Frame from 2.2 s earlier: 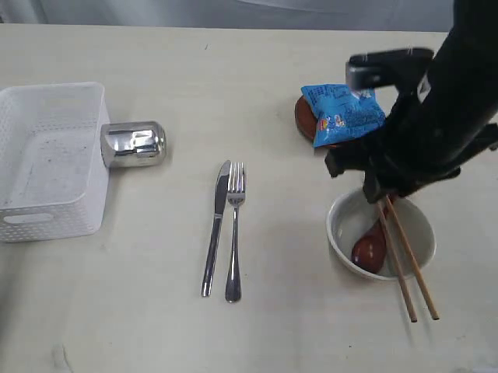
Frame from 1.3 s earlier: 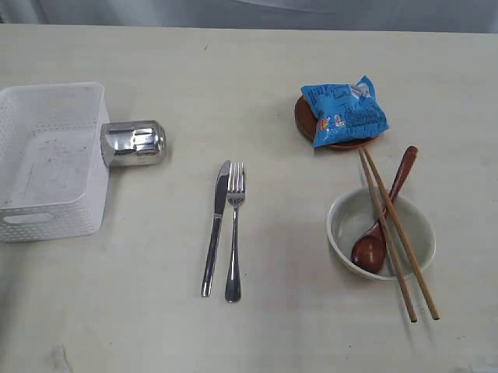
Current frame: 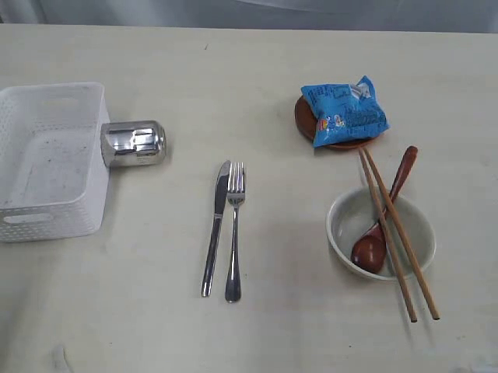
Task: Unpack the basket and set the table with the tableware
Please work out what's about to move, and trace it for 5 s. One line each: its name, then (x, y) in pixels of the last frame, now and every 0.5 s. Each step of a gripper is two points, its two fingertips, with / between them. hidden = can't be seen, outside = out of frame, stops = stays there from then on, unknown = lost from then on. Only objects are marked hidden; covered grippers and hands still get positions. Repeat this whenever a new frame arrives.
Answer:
white plastic basket: (50, 161) (50, 161) (50, 161) (44, 160) (38, 159) (32, 136) (25, 94) (23, 85) stops
robot's left gripper: outside outside outside outside outside outside outside outside (33, 61)/(62, 49) (68, 165)/(99, 153) (79, 158)/(107, 148)

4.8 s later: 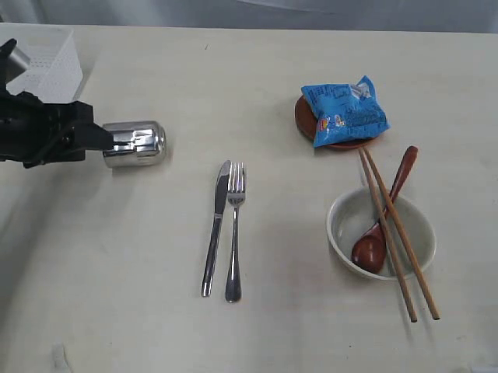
steel cup: (134, 144) (134, 144) (133, 138) (147, 112) (205, 72) (260, 98) (236, 70) (195, 37) hidden hidden (217, 84)
robot's left gripper: (85, 150)/(112, 139) (95, 154)/(121, 142) (126, 156)/(140, 149) (147, 124)/(150, 123) (209, 67)/(212, 70) (261, 101)/(262, 104) (241, 83)/(244, 87) (211, 42)/(215, 43) outside outside (209, 51)/(212, 53)

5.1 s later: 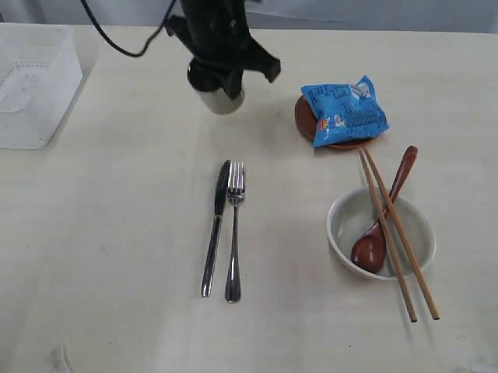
white plastic basket: (23, 85) (23, 85) (23, 85) (23, 85) (23, 85) (23, 85) (35, 96) (69, 129) (90, 151) stops
steel cup: (217, 84) (226, 118) (227, 115) stops
robot's left gripper: (231, 92)/(234, 94) (234, 126)/(237, 129) (225, 119)/(244, 133) (242, 71)/(262, 83) outside/(66, 8) (17, 55)/(53, 61) (52, 120)/(53, 120) (119, 156)/(120, 156) (112, 151)/(153, 151) outside outside

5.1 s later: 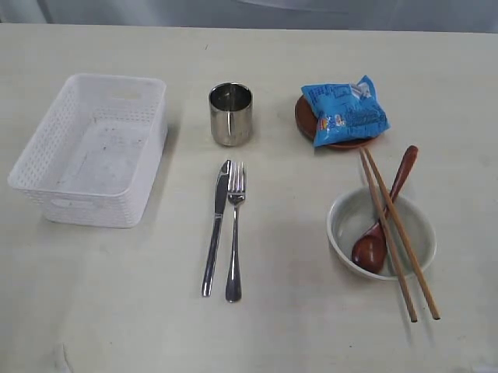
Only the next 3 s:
robot's right gripper: outside (491, 175)/(491, 175) (494, 171)/(494, 171) (494, 170)/(494, 170) (494, 170)/(494, 170) outside outside

